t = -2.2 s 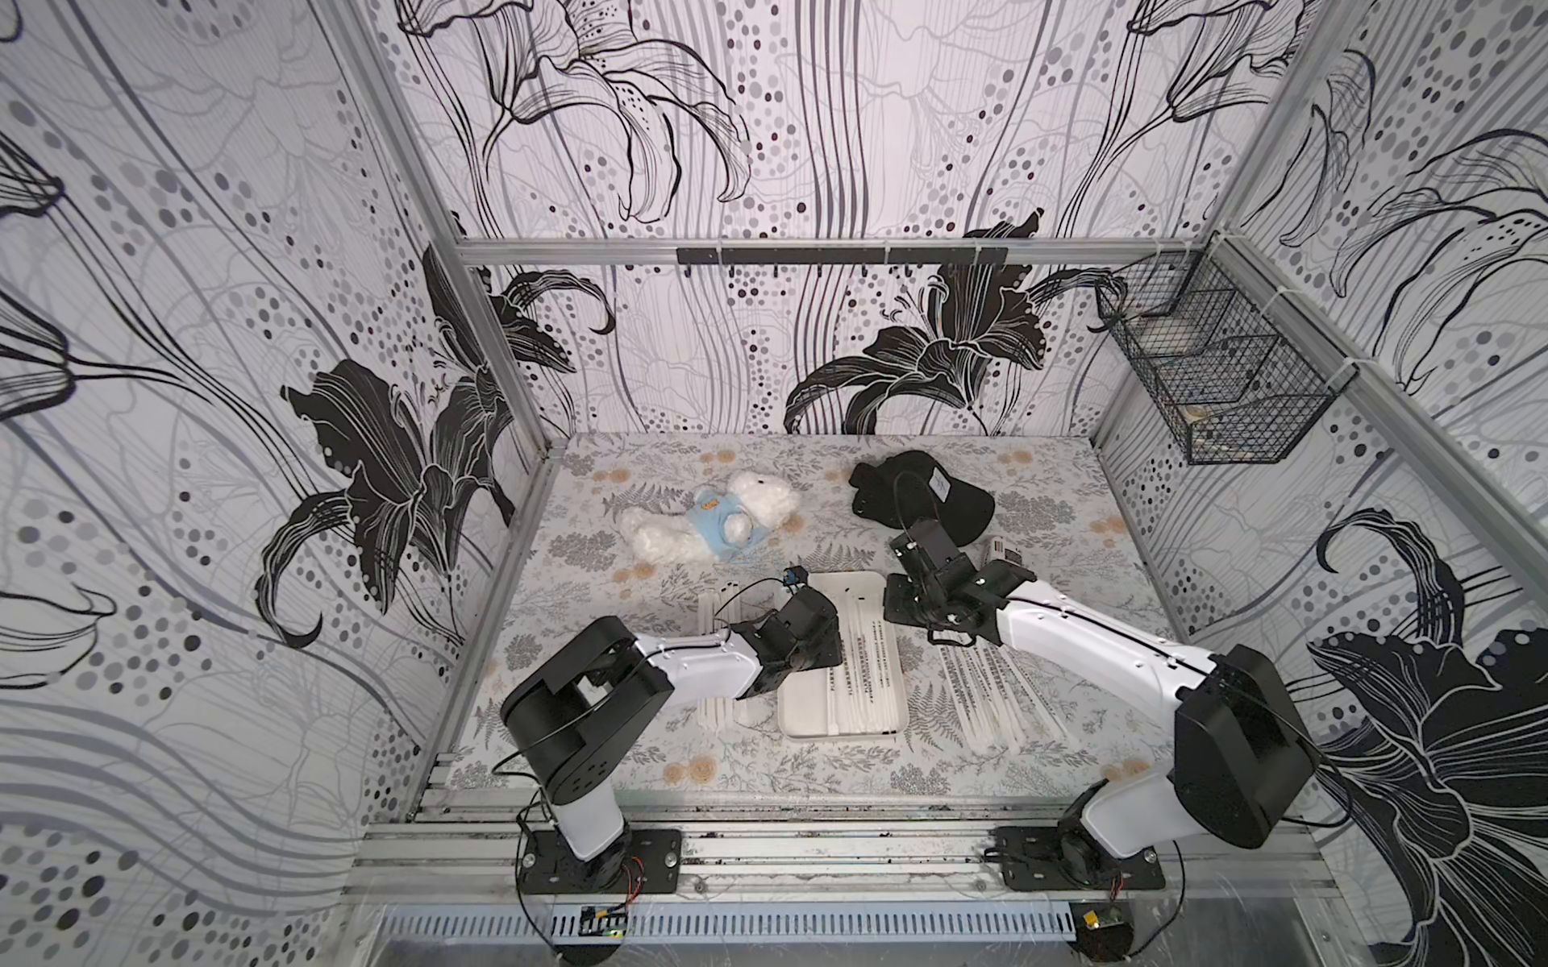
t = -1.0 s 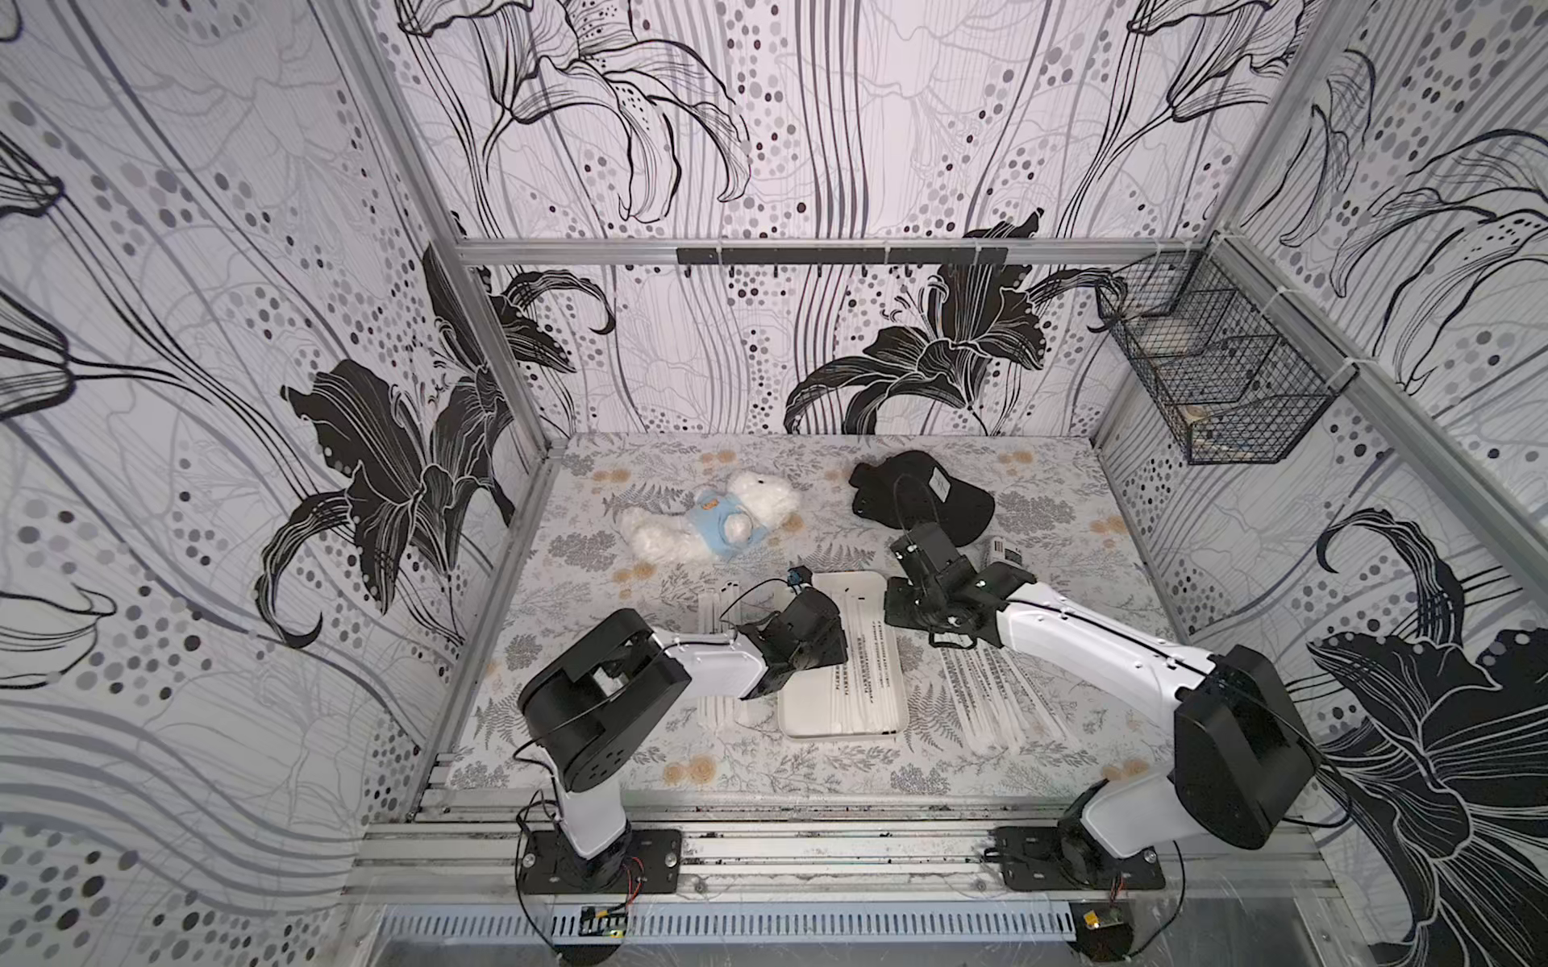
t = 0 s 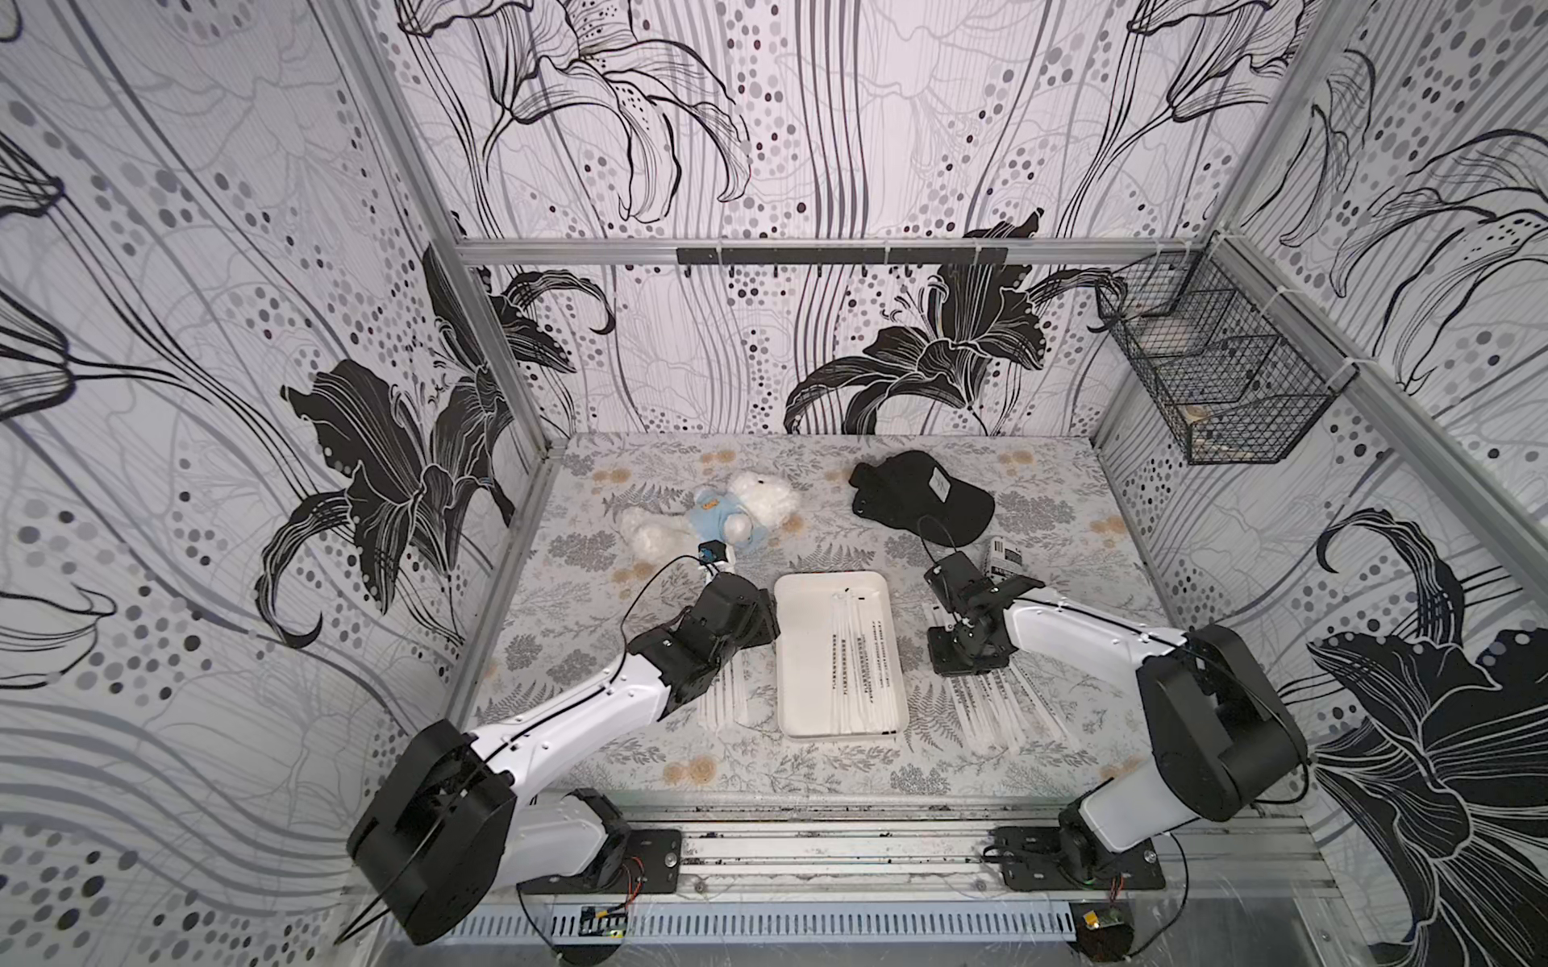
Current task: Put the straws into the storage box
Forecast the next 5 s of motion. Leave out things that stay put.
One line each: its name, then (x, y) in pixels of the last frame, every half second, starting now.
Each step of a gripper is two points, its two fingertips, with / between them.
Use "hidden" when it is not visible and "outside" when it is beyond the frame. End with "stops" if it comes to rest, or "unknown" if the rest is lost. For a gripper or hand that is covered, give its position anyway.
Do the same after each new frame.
paper-wrapped straw: (948, 672) (946, 672) (946, 672) (946, 672) (939, 669) (851, 623) (823, 645) stops
robot's left gripper: (737, 609)/(773, 601) (737, 612)/(773, 604) (715, 606)/(750, 595) (716, 614)/(750, 602) (719, 614)/(752, 603) (717, 616)/(750, 605) (717, 620)/(749, 609) (717, 620)/(750, 609) (717, 620)/(750, 609) (706, 620)/(739, 608) (704, 624)/(736, 611)
robot's right gripper: (943, 667)/(954, 666) (942, 665)/(947, 664) (928, 637)/(934, 637) (929, 665)/(944, 664) (938, 664)/(941, 664) (847, 611)/(850, 611) (819, 644)/(821, 644) (828, 648)/(830, 648) (828, 651)/(836, 652) (831, 651)/(838, 651) (809, 651)/(814, 651)

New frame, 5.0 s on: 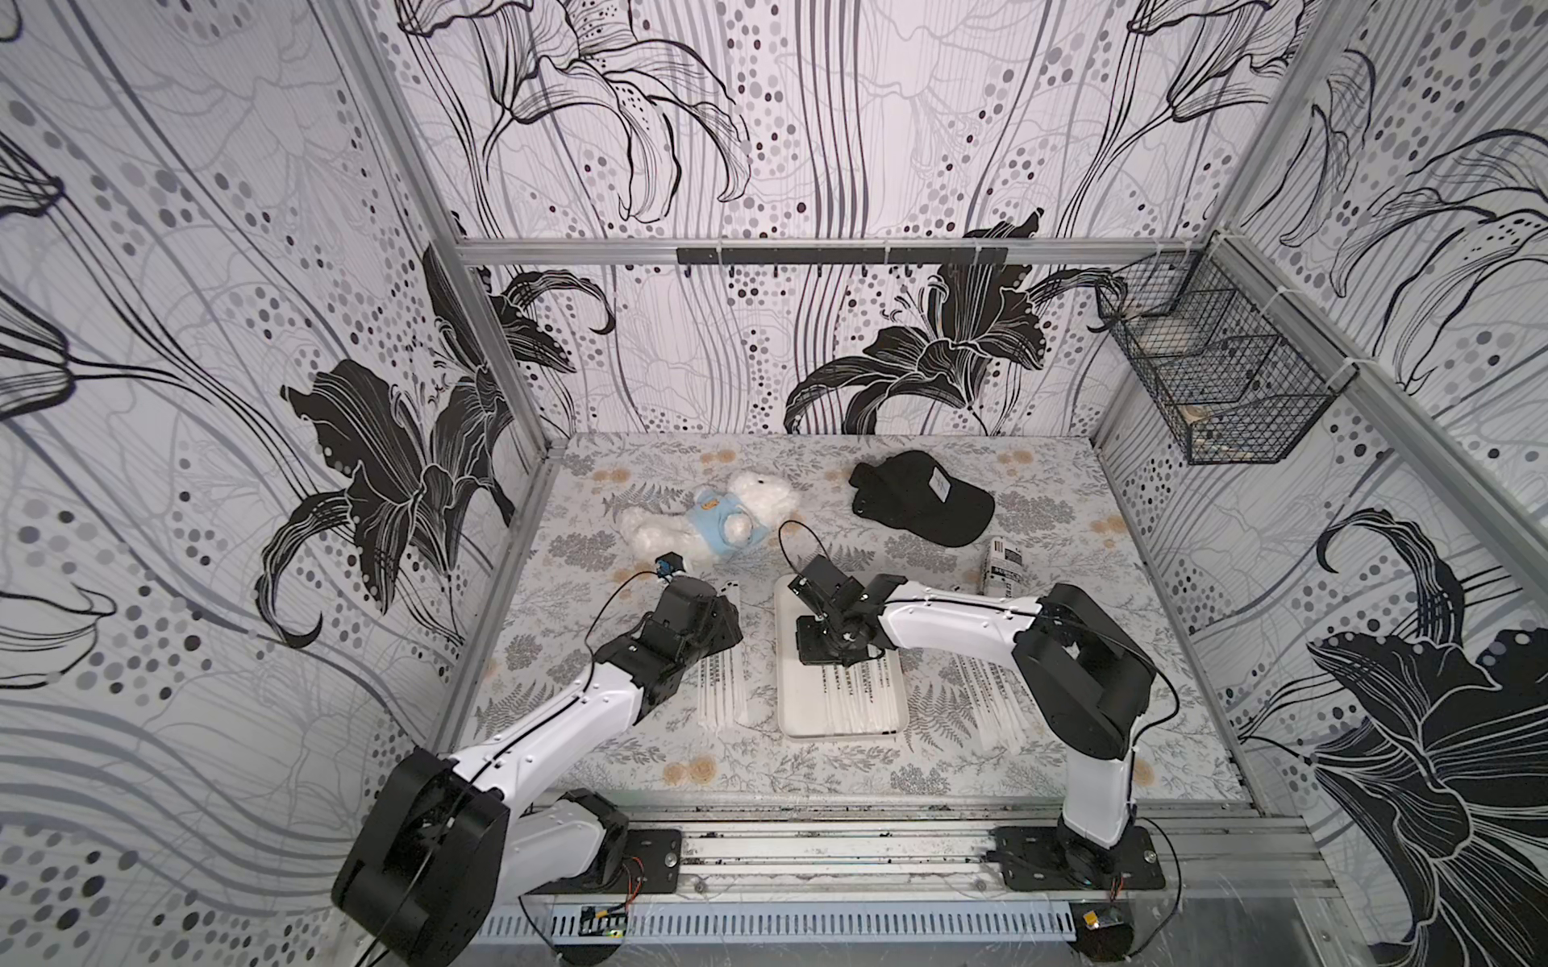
paper-wrapped straw: (706, 658) (706, 658) (706, 658) (706, 658) (708, 658) (725, 639) (776, 625) (814, 649) stops
robot's left gripper: (704, 624)/(736, 611) (704, 625)/(736, 613) (694, 636)/(717, 627) (693, 652)/(707, 647) (697, 647)/(704, 644) (694, 622)/(696, 621) (819, 617)/(821, 617) (814, 652)/(816, 652) (814, 644)/(815, 643) (822, 638)/(828, 637) (816, 644)/(830, 639)
robot's right gripper: (809, 651)/(814, 651) (817, 651)/(822, 651) (808, 624)/(817, 624) (813, 626)/(822, 626) (813, 625)/(822, 626) (814, 624)/(823, 624) (872, 578)/(880, 580) (884, 591)/(891, 592) stops

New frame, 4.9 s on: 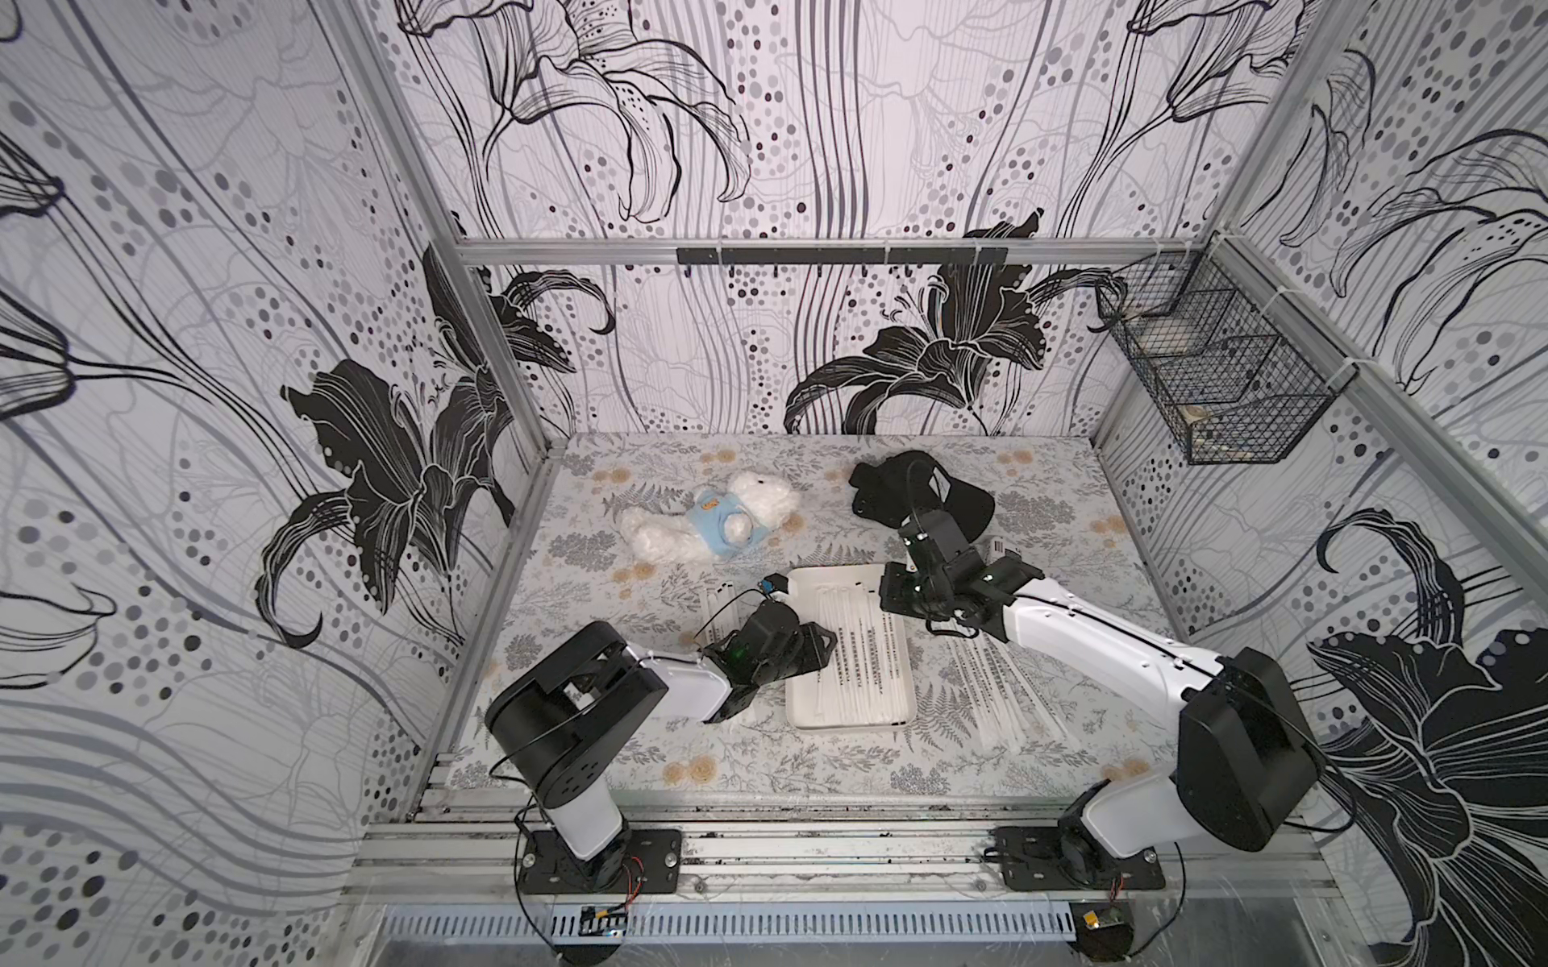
paper-wrapped straw: (963, 674) (963, 674) (963, 674) (963, 674) (963, 674) (963, 674) (963, 674) (963, 674) (963, 674) (954, 669) (897, 645)
robot's left gripper: (819, 640)/(832, 636) (790, 602)/(805, 597) (716, 614)/(733, 607) (716, 616)/(732, 609) (714, 619)/(731, 612) (713, 621)/(730, 614) (712, 621)/(729, 614) (679, 596)/(729, 578) (722, 609)/(761, 597) (723, 611)/(762, 599) (702, 612)/(740, 597)
robot's right gripper: (880, 591)/(887, 592) (830, 637)/(836, 637) (795, 637)/(801, 637) (800, 647)/(806, 647) (809, 653)/(815, 652) (805, 657)/(808, 657) (812, 658)/(816, 658) (917, 636)/(924, 636) (957, 676)/(967, 676) (956, 675)/(959, 675) (878, 631)/(880, 631)

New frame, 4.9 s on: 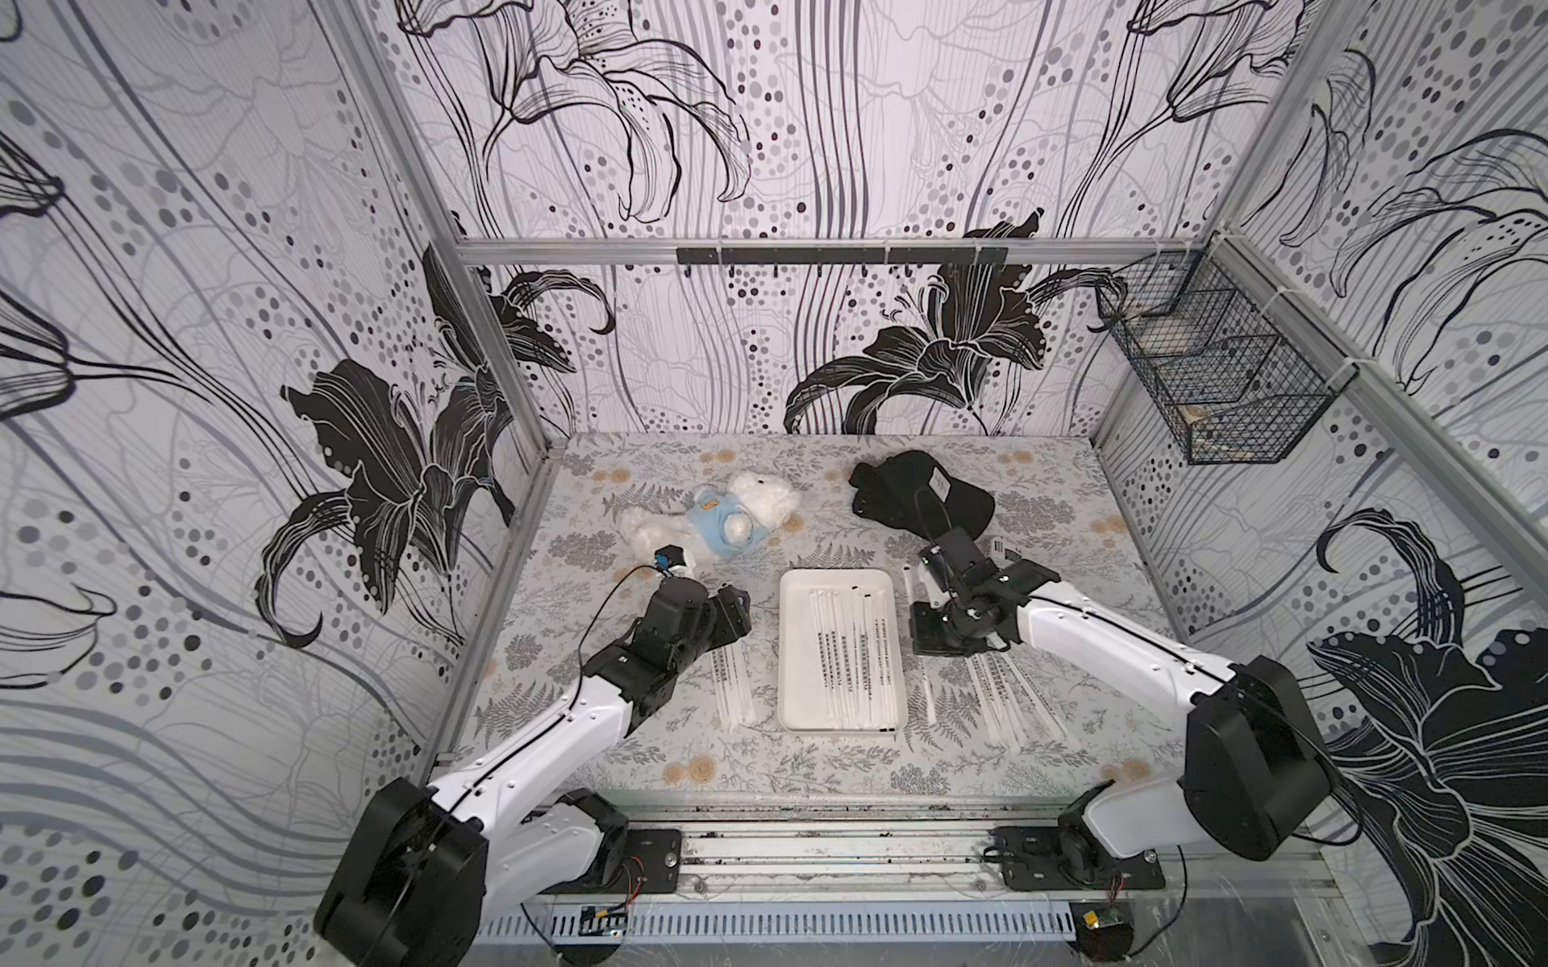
paper-wrapped straw: (919, 645) (810, 641) stops
paper-wrapped straw: (721, 658) (721, 658) (721, 658) (721, 658) (721, 658) (721, 658) (721, 658) (721, 658) (731, 621) (815, 643) (822, 650)
robot's left gripper: (709, 611)/(747, 597) (697, 612)/(735, 597) (697, 617)/(735, 602) (698, 619)/(735, 604) (698, 620)/(735, 605) (700, 657)/(717, 649) (705, 647)/(717, 642) (708, 648)/(715, 646) (717, 606)/(719, 606) (805, 629)/(807, 629) (800, 642)/(802, 641)
robot's right gripper: (915, 644)/(917, 644) (808, 638)/(809, 638) (808, 658)/(809, 658) (813, 660)/(815, 660) (812, 660)/(820, 660) (811, 632)/(820, 632) (817, 639)/(825, 639) (816, 640)/(824, 640) (827, 630)/(834, 631) (872, 601)/(878, 602) (875, 609)/(882, 611)

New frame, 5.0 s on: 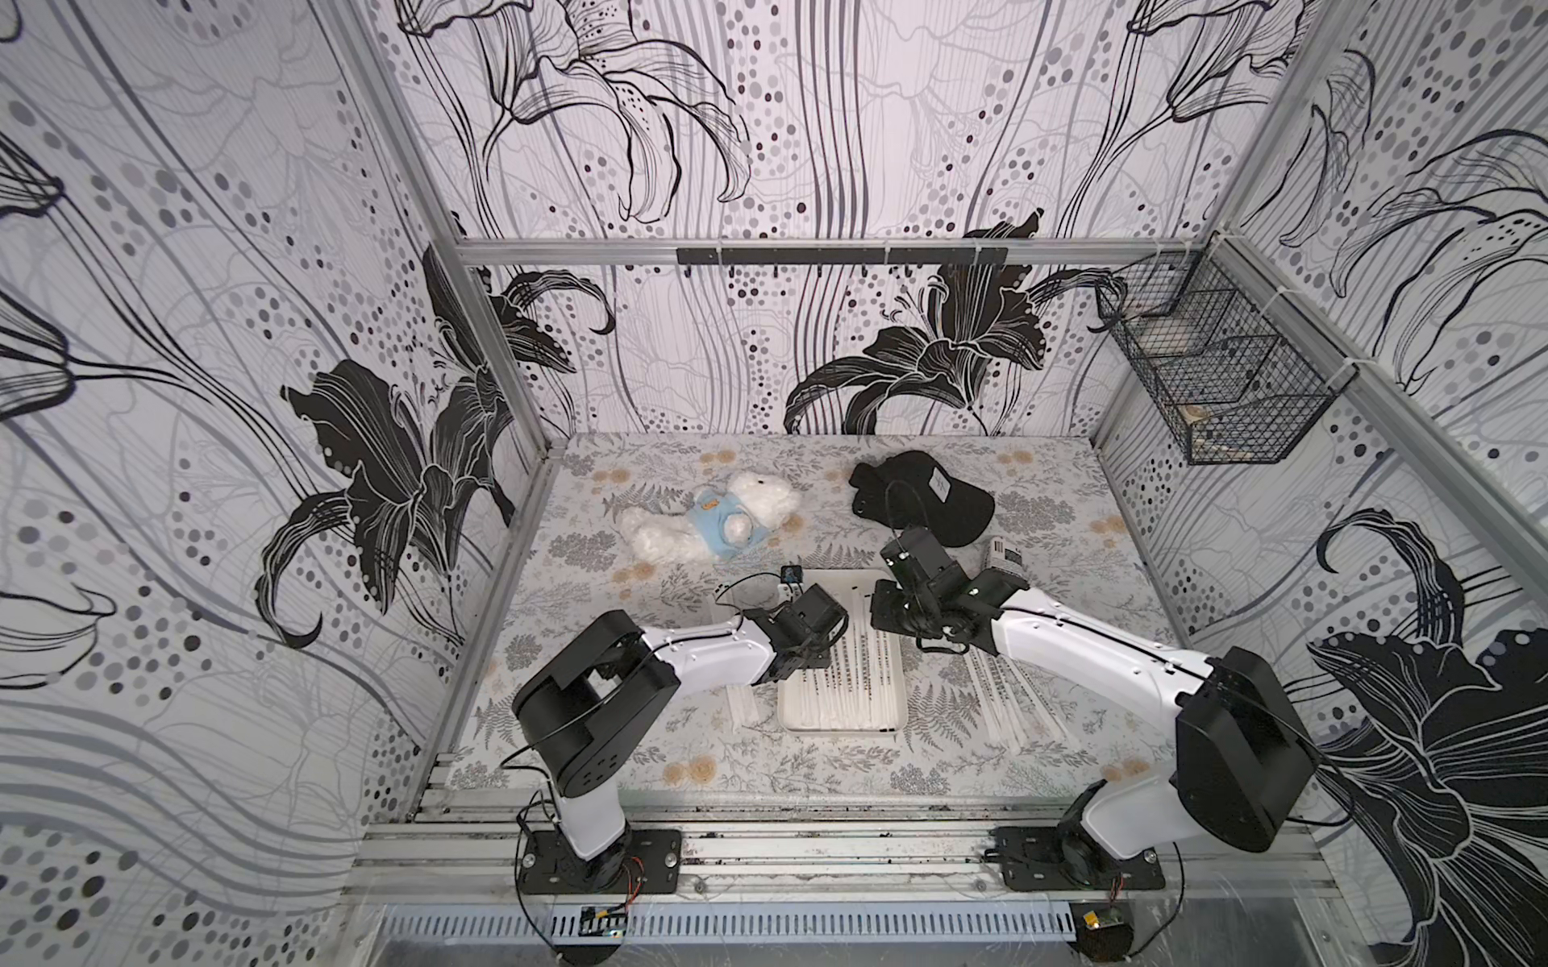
paper-wrapped straw: (975, 672) (975, 672) (975, 672) (975, 672) (975, 672) (944, 666) (886, 654) (829, 643) (804, 642) stops
robot's left gripper: (800, 642)/(802, 641) (802, 639)/(806, 639) (798, 637)/(808, 637) (764, 574)/(801, 569) (736, 598)/(776, 592) (740, 596)/(779, 590) (733, 596)/(771, 589) (720, 606)/(756, 596) stops
robot's right gripper: (875, 609)/(882, 611) (875, 610)/(881, 611) (876, 611)/(881, 612) (965, 653)/(972, 654) (964, 666)/(973, 666) (965, 672)/(971, 672) (933, 664)/(935, 664) (816, 615)/(817, 615) (802, 645)/(803, 645) stops

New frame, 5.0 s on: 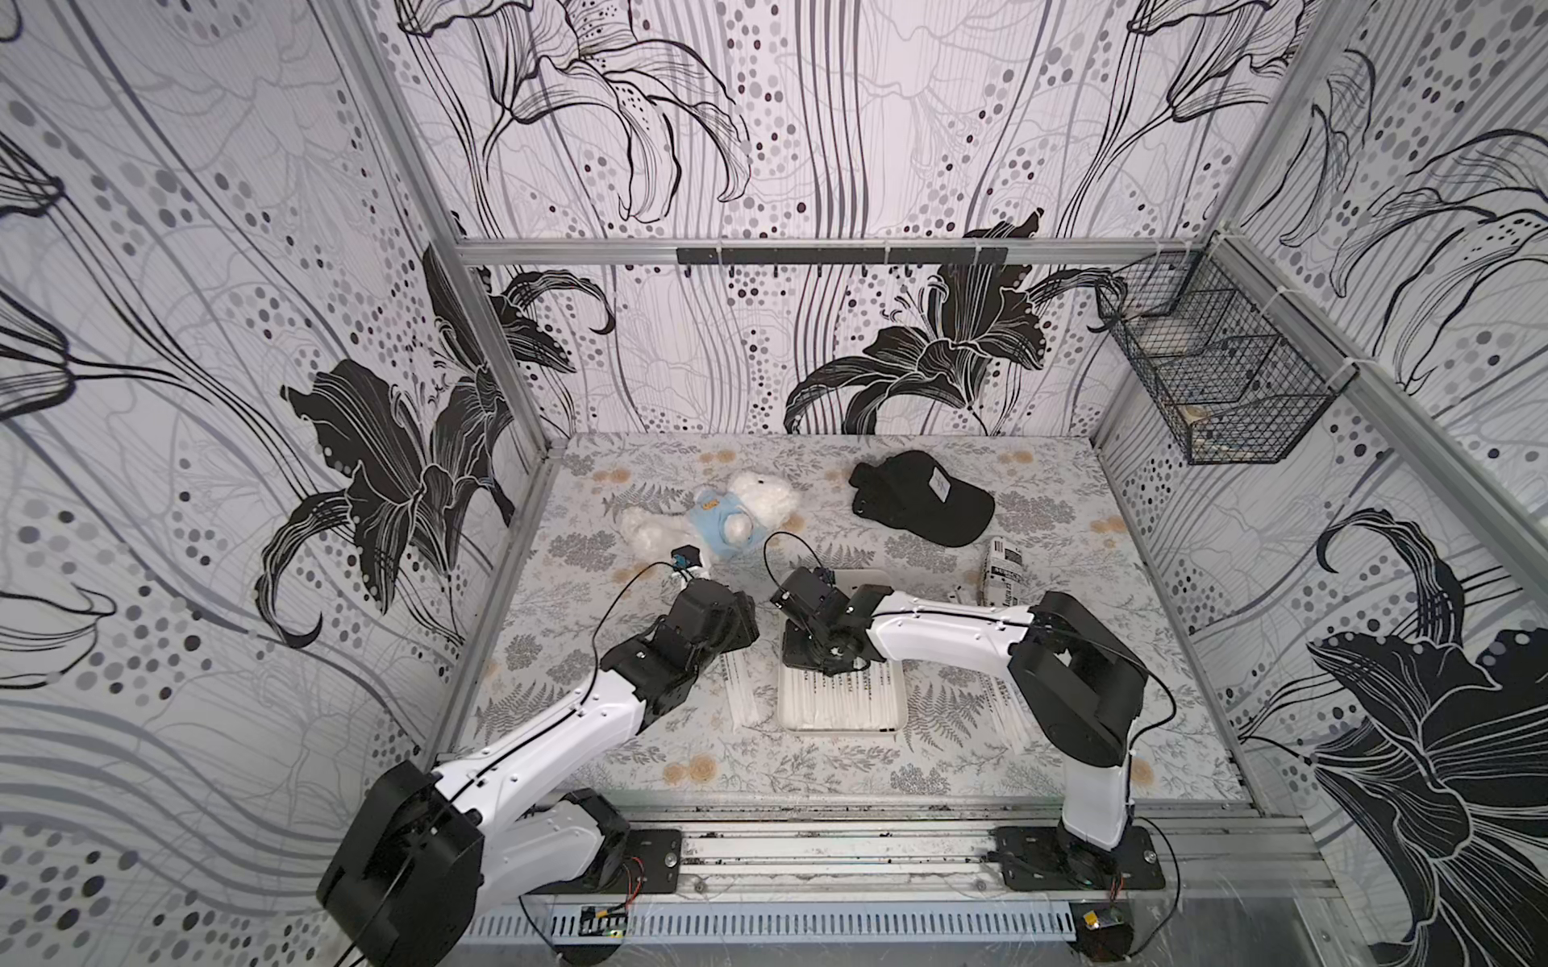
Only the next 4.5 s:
paper-wrapped straw: (989, 672) (989, 672) (989, 672) (987, 672) (948, 672) stops
robot's left gripper: (717, 612)/(752, 603) (710, 611)/(746, 601) (721, 606)/(758, 599) (772, 631)/(810, 629) stops
robot's right gripper: (798, 654)/(804, 655) (802, 650)/(808, 651) (972, 648)/(982, 650) (981, 667)/(996, 669) (935, 663)/(952, 665) (974, 652)/(987, 652) (975, 657)/(986, 657) (986, 644)/(998, 644) (984, 651)/(992, 651) (972, 651)/(974, 651)

